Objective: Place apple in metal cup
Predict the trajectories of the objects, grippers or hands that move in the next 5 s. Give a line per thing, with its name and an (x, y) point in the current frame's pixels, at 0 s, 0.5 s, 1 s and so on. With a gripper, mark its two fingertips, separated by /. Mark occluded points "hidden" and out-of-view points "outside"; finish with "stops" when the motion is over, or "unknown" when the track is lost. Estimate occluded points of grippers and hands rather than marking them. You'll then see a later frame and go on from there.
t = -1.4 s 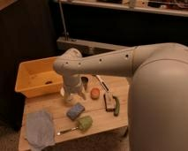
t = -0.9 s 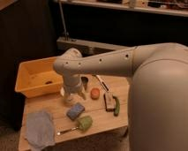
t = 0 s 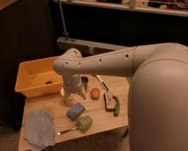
red apple: (95, 93) (95, 93) (95, 93) (95, 93) (95, 93) (95, 93) (95, 93) (95, 93) (94, 93) (93, 92) (90, 86)
robot's right gripper: (66, 99)/(84, 97) (66, 99)/(84, 97) (72, 95)/(89, 95) (83, 91)/(99, 93) (87, 92)/(102, 95) (89, 91)/(103, 94) (89, 91)/(103, 94) (88, 91)/(102, 94) (88, 92)/(98, 94) (91, 91)/(92, 92) (90, 87)/(91, 87)

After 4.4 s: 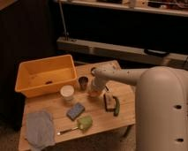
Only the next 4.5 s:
red apple: (94, 93) (90, 86) (90, 84) (91, 80) (91, 76) (89, 76) (87, 75) (84, 74) (84, 76) (84, 78)
robot's right gripper: (91, 92)/(93, 93) (90, 88)/(91, 88) (92, 85)/(93, 85) (95, 81)/(96, 81) (91, 78)/(92, 78) (88, 75)/(89, 75) (85, 75)/(86, 75) (82, 76)/(87, 76) (77, 76)/(92, 77) (76, 76)/(94, 76)

